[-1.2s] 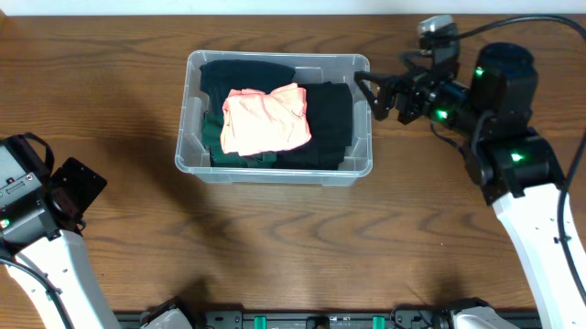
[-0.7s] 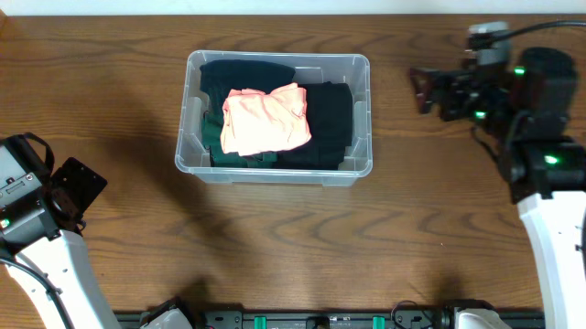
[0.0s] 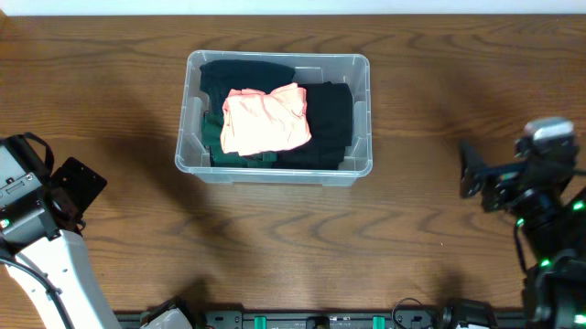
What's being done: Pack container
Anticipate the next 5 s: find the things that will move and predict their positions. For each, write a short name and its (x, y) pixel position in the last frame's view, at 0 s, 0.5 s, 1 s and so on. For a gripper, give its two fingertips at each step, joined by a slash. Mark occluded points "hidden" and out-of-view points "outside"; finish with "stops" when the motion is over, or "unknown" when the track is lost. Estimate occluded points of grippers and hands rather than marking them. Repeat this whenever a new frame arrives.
robot's left gripper: (45, 222)/(83, 180) (45, 222)/(83, 180) (45, 222)/(83, 180) (45, 222)/(83, 180) (45, 222)/(83, 180) (45, 222)/(83, 180) (51, 221)/(93, 179) (72, 214)/(132, 188) (123, 212)/(176, 200) (136, 221)/(186, 212) (143, 218)/(190, 208)
robot's right gripper: (463, 139)/(528, 127) (429, 196)/(484, 183) (423, 204)/(476, 191) (407, 206)/(454, 191) stops

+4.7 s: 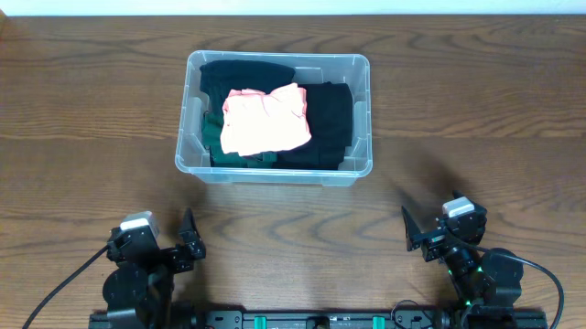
robot's left gripper: (139, 220)/(188, 210) (148, 220)/(194, 210) (154, 224)/(198, 214) stops

